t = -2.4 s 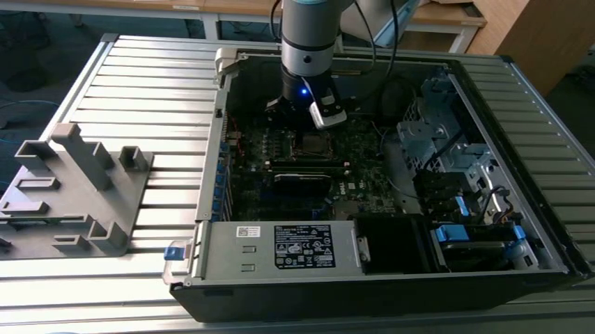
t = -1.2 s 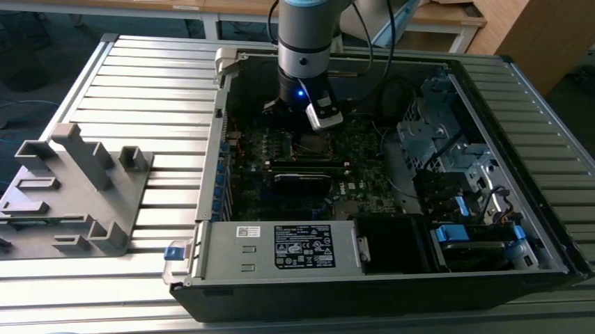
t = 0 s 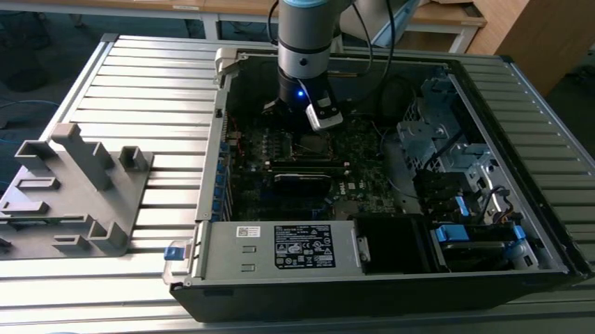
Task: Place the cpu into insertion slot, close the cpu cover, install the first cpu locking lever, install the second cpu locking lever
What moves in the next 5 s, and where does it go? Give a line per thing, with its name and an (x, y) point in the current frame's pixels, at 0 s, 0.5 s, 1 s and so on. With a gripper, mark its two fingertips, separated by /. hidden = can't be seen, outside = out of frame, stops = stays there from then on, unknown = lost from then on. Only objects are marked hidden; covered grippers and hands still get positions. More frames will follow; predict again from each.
gripper: (296, 146)/(296, 146) (297, 144)/(296, 144) (297, 141)/(297, 141) (297, 139)/(297, 139) (304, 139)/(303, 139) (312, 140)/(311, 140) stops

